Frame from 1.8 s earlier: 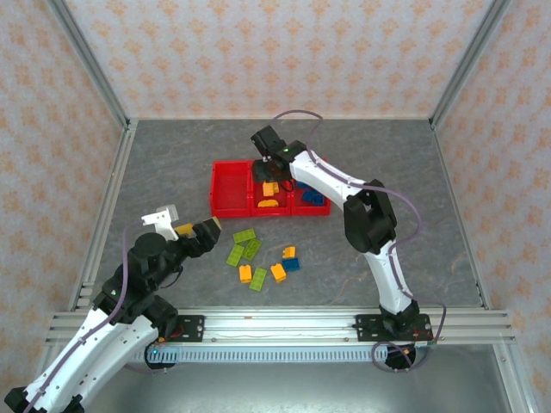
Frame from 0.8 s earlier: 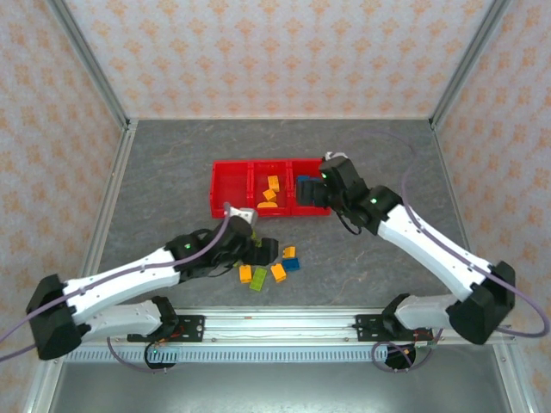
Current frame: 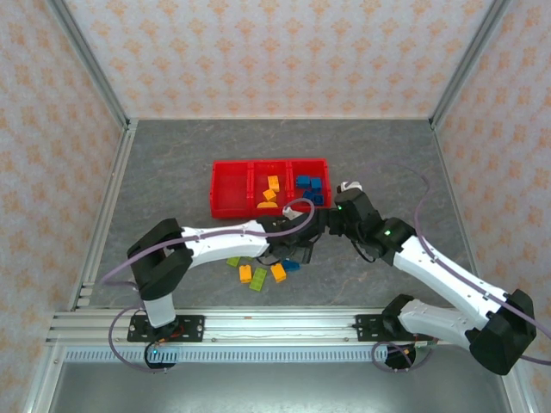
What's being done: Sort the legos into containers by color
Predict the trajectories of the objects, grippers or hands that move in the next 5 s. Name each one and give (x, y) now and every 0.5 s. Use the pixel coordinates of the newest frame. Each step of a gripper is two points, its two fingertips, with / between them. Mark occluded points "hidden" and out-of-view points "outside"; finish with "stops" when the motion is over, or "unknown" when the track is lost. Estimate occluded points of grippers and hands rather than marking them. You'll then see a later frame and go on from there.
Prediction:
robot's left gripper: (279, 244)/(304, 251) (283, 244)/(303, 250) (285, 248)/(299, 251) (277, 241)/(285, 242) (261, 199)/(268, 198) (259, 169)/(266, 168) (253, 167)/(281, 163) (252, 206)/(283, 204) (271, 256)/(296, 257) (266, 274)/(291, 277) (267, 275)/(291, 279)
robot's right gripper: (317, 215)/(349, 214) (342, 204)/(375, 209) (369, 197)/(401, 209) (372, 197)/(404, 211) (376, 197)/(407, 211) (377, 197)/(408, 212) (378, 197)/(409, 212) (373, 198)/(404, 212) stops

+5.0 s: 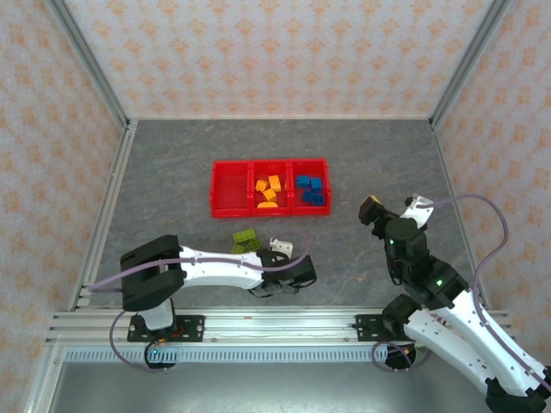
robot's left gripper: (267, 275)/(291, 279) (274, 270)/(290, 272) (275, 268)/(290, 270) (277, 261)/(287, 262) (265, 198)/(275, 198) (259, 169)/(268, 168) (266, 168)/(275, 168) (261, 164)/(285, 162) (238, 171)/(270, 168) (201, 203)/(232, 200) (201, 220)/(231, 218)
robot's right gripper: (372, 198)/(403, 212) (372, 198)/(403, 212) (372, 199)/(403, 212) (372, 199)/(403, 212) (372, 199)/(403, 212) (371, 199)/(402, 212) (371, 199)/(402, 212) (367, 200)/(398, 212) (345, 202)/(375, 213) (313, 234)/(342, 245) (293, 253)/(323, 261)

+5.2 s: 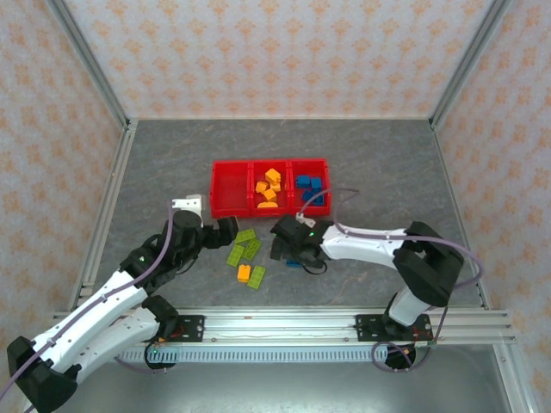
blue lego brick: (294, 260) hidden hidden hidden hidden (302, 191) (302, 195) stops
robot's left gripper: (202, 221)/(232, 219) (202, 221)/(232, 219) (202, 221)/(232, 219) (202, 221)/(232, 219) (205, 223)/(235, 222) (208, 225)/(238, 225) (213, 243)/(241, 239) (232, 265)/(256, 263) (261, 258)/(285, 260) (256, 260)/(280, 263) (252, 262)/(277, 265)
robot's right gripper: (280, 252)/(309, 257) (282, 257)/(303, 258) (275, 241)/(288, 241) (308, 157)/(321, 159) (298, 179)/(310, 180) (288, 175)/(313, 177) (300, 183)/(329, 185) (313, 205)/(342, 210) (317, 207)/(346, 213) stops

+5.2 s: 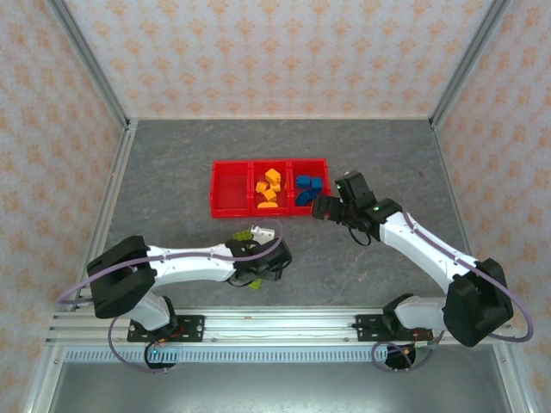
green lego brick: (257, 277) (257, 277) (257, 277) (257, 277) (257, 277) (257, 277) hidden hidden (233, 188) hidden hidden
robot's left gripper: (252, 261)/(275, 265) (252, 260)/(271, 268) (257, 262)/(273, 271) (252, 260)/(269, 269) (248, 263)/(262, 271) (254, 265)/(264, 270) (256, 239)/(266, 242) (213, 168)/(223, 166) (217, 167)/(240, 167) (217, 194)/(248, 196) (241, 235)/(261, 242)
robot's right gripper: (319, 208)/(348, 213) (320, 210)/(349, 215) (321, 209)/(350, 215) (322, 212)/(351, 217) (322, 212)/(351, 218) (322, 212)/(351, 218) (322, 212)/(352, 217) (325, 208)/(355, 214) (332, 206)/(363, 213) (331, 206)/(362, 214) (329, 208)/(358, 216)

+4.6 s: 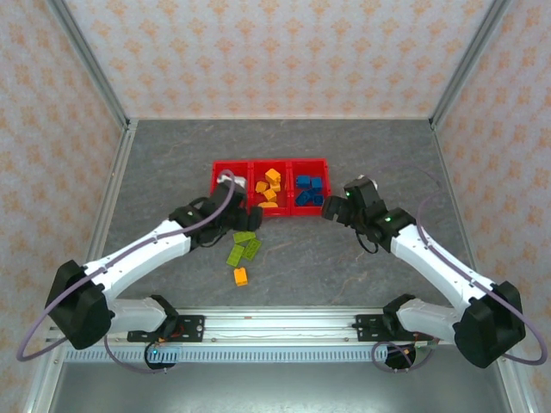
green lego brick: (251, 249) hidden hidden (252, 250) hidden hidden hidden (238, 199) hidden (240, 199) (240, 199)
robot's left gripper: (226, 207)/(255, 211) (241, 238)/(261, 245) (244, 243)/(262, 250) (251, 242)/(263, 248) (254, 244)/(261, 248) (237, 196)/(246, 197) (227, 175)/(236, 176) (216, 174)/(240, 174) (218, 238)/(244, 240) (238, 274)/(262, 272) (227, 283)/(248, 279)

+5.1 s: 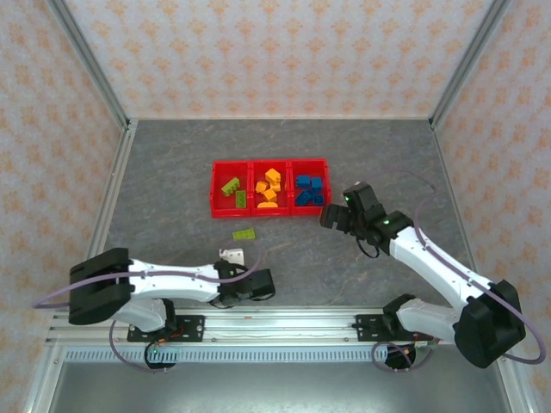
robot's left gripper: (227, 284)/(248, 281) (236, 278)/(249, 277) (245, 246)/(253, 245) (242, 169)/(250, 168) (259, 172)/(266, 173) (237, 155)/(270, 155) (218, 230)/(250, 232) (214, 256)/(242, 259) (227, 257)/(244, 259) (231, 248)/(238, 248) (216, 189)/(223, 187)
robot's right gripper: (328, 216)/(357, 222) (327, 217)/(356, 223) (324, 210)/(354, 217) (329, 206)/(359, 213) (337, 204)/(368, 212) (338, 205)/(370, 212) (332, 208)/(363, 214) stops

